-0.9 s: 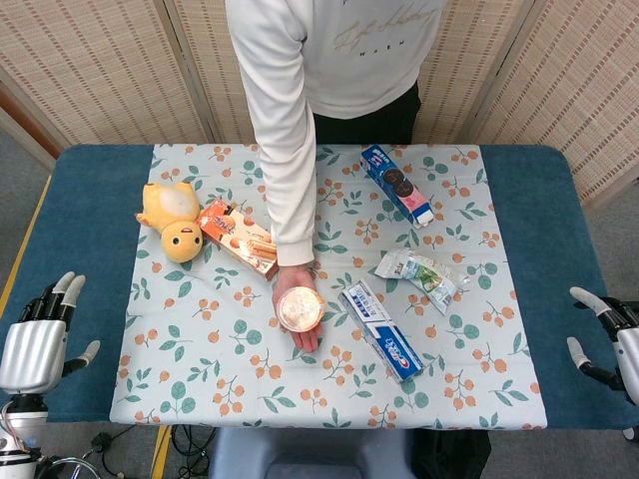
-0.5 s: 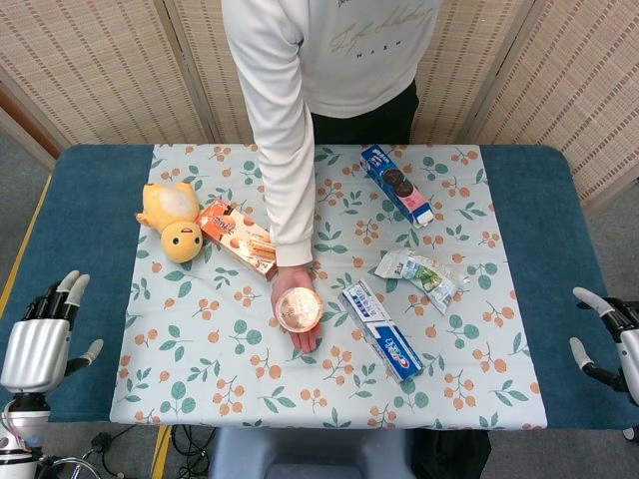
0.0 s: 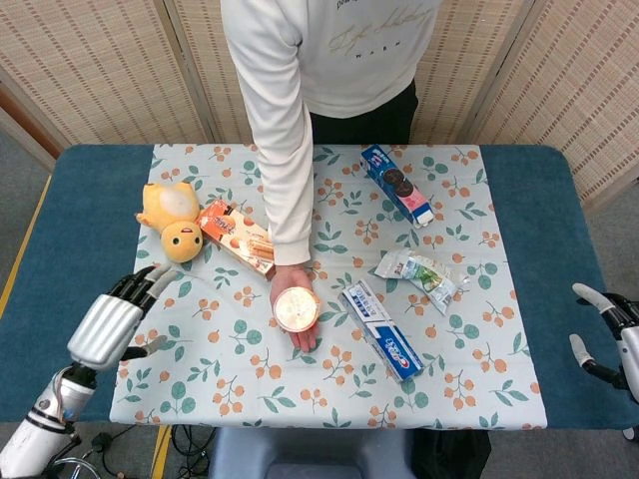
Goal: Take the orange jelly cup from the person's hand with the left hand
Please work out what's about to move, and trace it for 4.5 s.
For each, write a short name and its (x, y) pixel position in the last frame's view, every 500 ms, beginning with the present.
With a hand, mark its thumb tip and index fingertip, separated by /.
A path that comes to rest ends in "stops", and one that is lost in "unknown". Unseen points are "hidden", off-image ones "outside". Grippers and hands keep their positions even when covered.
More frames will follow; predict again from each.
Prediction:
orange jelly cup: (297, 309) (297, 308) (299, 309) (299, 309) (297, 311) (266, 306) (221, 314) (207, 317) (201, 317) (198, 317)
left robot hand: (164, 338)/(175, 272) (235, 344)/(277, 292) (270, 337)/(315, 294) (283, 334)/(327, 296) (283, 332)/(321, 300) (253, 329)/(289, 291) (210, 338)/(243, 299) (195, 344)/(231, 297) (159, 329)/(174, 275) (134, 318)/(132, 258)
right robot hand: (573, 336)/(574, 286) (572, 338)/(573, 288) (578, 339)/(579, 289) (582, 341)/(584, 291) (584, 341)/(586, 291) (580, 340)/(582, 291) (573, 338)/(575, 289) stops

